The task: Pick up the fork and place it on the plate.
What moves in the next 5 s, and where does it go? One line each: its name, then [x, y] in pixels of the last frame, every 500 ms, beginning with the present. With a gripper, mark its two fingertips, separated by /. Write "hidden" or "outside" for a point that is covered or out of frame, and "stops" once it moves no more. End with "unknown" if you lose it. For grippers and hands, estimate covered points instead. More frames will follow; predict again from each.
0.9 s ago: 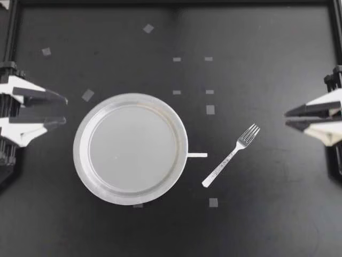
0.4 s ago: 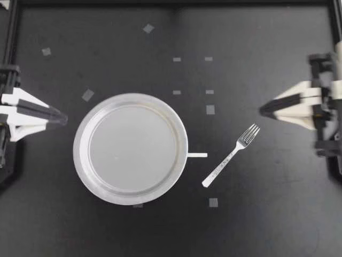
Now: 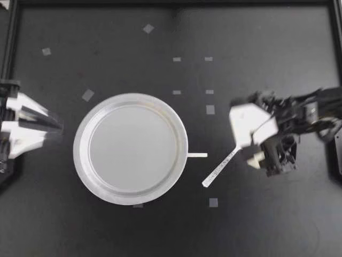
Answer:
silver metal fork: [233, 153] [233, 153] [233, 153] [233, 153] [233, 155] [214, 149] [205, 109] [163, 58] [156, 76] [156, 89] [155, 93]
robot's left gripper: [58, 120]/[56, 136] [68, 112]/[66, 145] [69, 111]/[66, 144] [69, 110]/[66, 143] [69, 110]/[66, 142] [70, 108]/[67, 141] [81, 91]/[75, 109] [109, 111]/[104, 110] [120, 121]/[107, 116] [128, 139]/[114, 132] [123, 139]/[109, 133]
robot's right gripper: [245, 161]/[237, 127] [244, 163]/[232, 141] [237, 164]/[226, 143] [241, 164]/[230, 145] [237, 159]/[233, 151] [218, 147]/[218, 147] [211, 86]/[211, 86] [168, 54]/[168, 54] [163, 77]/[163, 77] [161, 86]/[161, 86] [160, 96]/[160, 96]

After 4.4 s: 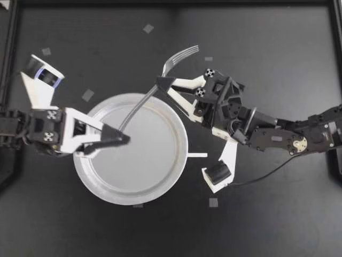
silver metal fork: [156, 88] [155, 92] [155, 97] [153, 101] [153, 99] [98, 87] [103, 120] [108, 152] [111, 171] stops
robot's left gripper: [127, 138]/[115, 133] [122, 138]/[107, 131] [126, 142]/[116, 138] [124, 142]/[121, 141] [117, 141]/[115, 141] [54, 125]/[55, 127] [63, 160]/[64, 164] [71, 185]/[72, 189] [79, 190]/[81, 194] [79, 191]/[80, 195] [76, 182]/[84, 206]
robot's right gripper: [162, 84]/[162, 84] [162, 94]/[162, 94] [159, 99]/[159, 99] [158, 99]/[158, 99] [161, 110]/[156, 87] [176, 92]/[188, 51] [204, 93]/[222, 49] [205, 101]/[222, 59] [207, 109]/[222, 67] [206, 113]/[220, 71] [206, 113]/[220, 71]

